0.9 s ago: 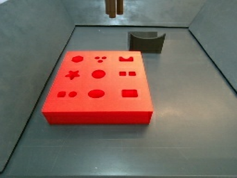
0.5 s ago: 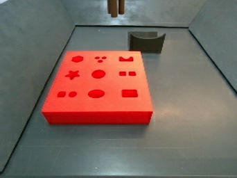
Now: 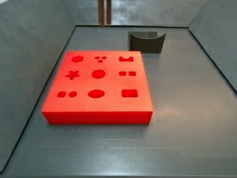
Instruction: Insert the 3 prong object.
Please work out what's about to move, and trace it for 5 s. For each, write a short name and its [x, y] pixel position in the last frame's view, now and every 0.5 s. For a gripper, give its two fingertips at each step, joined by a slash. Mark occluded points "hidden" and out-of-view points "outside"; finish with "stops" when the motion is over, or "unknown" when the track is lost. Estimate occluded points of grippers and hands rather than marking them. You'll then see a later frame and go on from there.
brown three-prong peg: [104, 3] [99, 19] [99, 28] [99, 35] [99, 39] [99, 41] [100, 41] [101, 43] [102, 51] [101, 54] [100, 57]
red block with shaped holes: [99, 85] [99, 85] [99, 85] [99, 85] [99, 85] [99, 85] [99, 85] [99, 86] [99, 87] [98, 89] [96, 90]
gripper: outside [107, 19]/[92, 19] [106, 26]/[91, 28] [107, 35]/[93, 36] [106, 39]/[92, 40] [106, 39]/[92, 40] [108, 39]/[94, 40] [110, 43]/[97, 44] [110, 51]/[97, 52] [108, 53]/[95, 54] [106, 57]/[93, 57]

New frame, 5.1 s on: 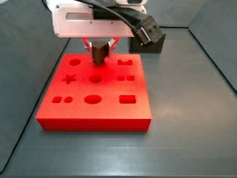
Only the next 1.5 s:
brown three-prong peg: [100, 57] [97, 61] [97, 63] [94, 66]
red block with shaped holes: [96, 90] [93, 95] [92, 97] [90, 101]
gripper: [106, 57]/[93, 58] [105, 60]/[91, 60] [104, 64]/[90, 64] [101, 67]/[87, 68]

